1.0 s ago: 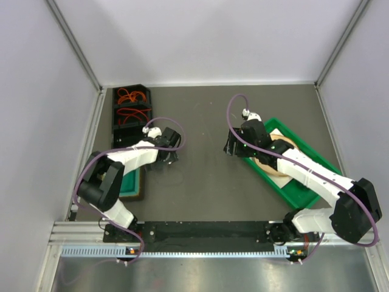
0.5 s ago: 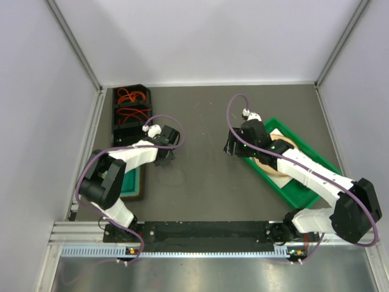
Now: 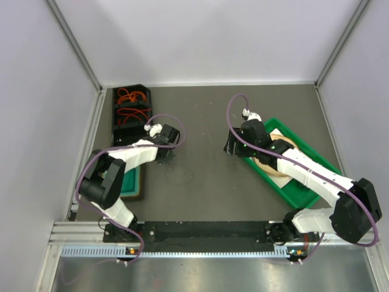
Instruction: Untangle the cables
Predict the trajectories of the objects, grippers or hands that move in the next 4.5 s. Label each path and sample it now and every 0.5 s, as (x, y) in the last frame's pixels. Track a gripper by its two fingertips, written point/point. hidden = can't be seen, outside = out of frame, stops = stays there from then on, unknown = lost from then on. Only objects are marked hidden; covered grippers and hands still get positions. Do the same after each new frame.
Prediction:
thin black cable: (178, 172) (151, 128) (142, 131) (142, 130) (139, 133) (139, 134) stops
robot's left gripper: (167, 160)/(167, 160) (160, 122)/(160, 122) (133, 119)/(133, 119) (128, 111)/(128, 111) (124, 123)/(124, 123) (119, 125)/(119, 125) (123, 137)/(123, 137) (118, 138)/(135, 131) (118, 124)/(138, 115) (149, 137)/(168, 131)
robot's right gripper: (225, 149)/(240, 150) (225, 149)/(240, 150) (225, 149)/(240, 150) (225, 149)/(240, 150) (225, 149)/(240, 150) (225, 151)/(239, 151) (225, 151)/(239, 152) (226, 152)/(240, 153) (230, 150)/(246, 151) (252, 135)/(276, 136)

